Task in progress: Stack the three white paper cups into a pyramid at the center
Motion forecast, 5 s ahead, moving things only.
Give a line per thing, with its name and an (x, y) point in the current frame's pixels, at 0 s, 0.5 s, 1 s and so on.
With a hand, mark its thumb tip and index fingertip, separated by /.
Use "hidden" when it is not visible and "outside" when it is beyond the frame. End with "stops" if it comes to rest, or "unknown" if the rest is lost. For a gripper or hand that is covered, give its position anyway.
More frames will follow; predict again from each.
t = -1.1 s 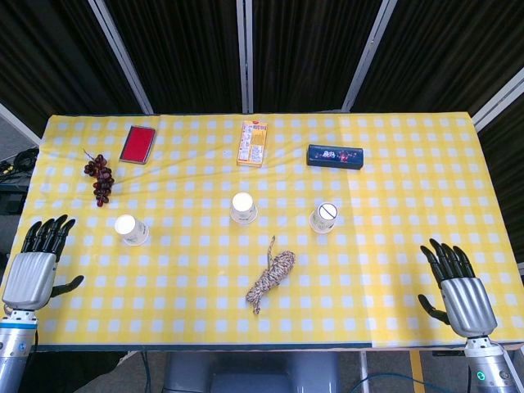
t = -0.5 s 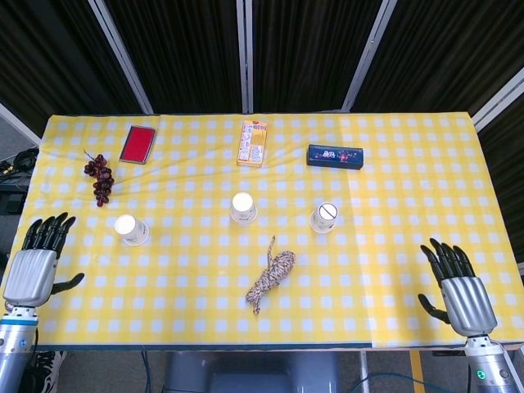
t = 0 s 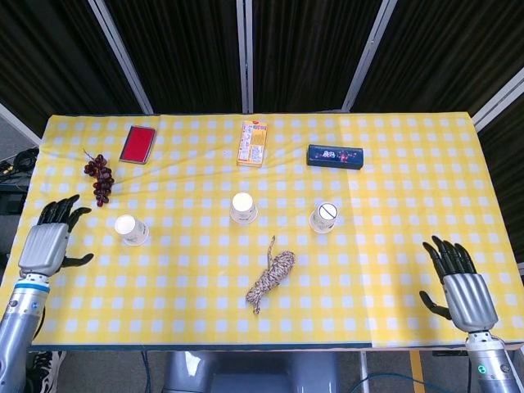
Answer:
white paper cup: (131, 230) (131, 230) (132, 229) (139, 221) (164, 208) (204, 203) (224, 207) stops
left robot hand: (93, 255)/(91, 210) (108, 245)/(110, 209) (120, 239)/(125, 210) (131, 228)/(135, 204) (155, 214)/(160, 192) (196, 207)/(202, 186) (215, 210)/(223, 190) (207, 216)/(215, 184) (176, 223)/(183, 175) (121, 239)/(122, 189) (116, 240)/(117, 189)
right robot hand: (421, 291)/(423, 243) (422, 289)/(425, 241) (423, 289)/(426, 240) (423, 289)/(427, 240) (427, 285)/(432, 237) (433, 280)/(440, 232) (437, 279)/(445, 232) (438, 279)/(446, 231) (435, 276)/(443, 228) (414, 263)/(418, 215) (375, 243)/(372, 205)

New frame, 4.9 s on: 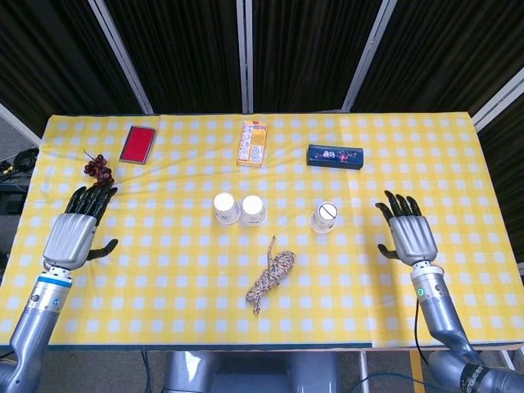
white paper cup with black line: (323, 218) (323, 218) (323, 218) (321, 218) (304, 214) (257, 204) (233, 205) (237, 200) stops
left robot hand: (116, 241)/(117, 189) (116, 239)/(116, 187) (116, 237)/(115, 186) (116, 236)/(114, 184) (115, 235)/(113, 183) (112, 233)/(107, 180) (109, 231)/(103, 178) (108, 229)/(101, 177) (106, 229)/(100, 176) stops
right robot hand: (379, 245)/(377, 205) (358, 237)/(354, 203) (340, 229)/(334, 197) (327, 228)/(322, 201) (310, 222)/(304, 199) (264, 212)/(255, 189) (239, 213)/(228, 189) (242, 209)/(231, 182) (245, 209)/(228, 170) (273, 211)/(260, 166) (357, 217)/(354, 170)

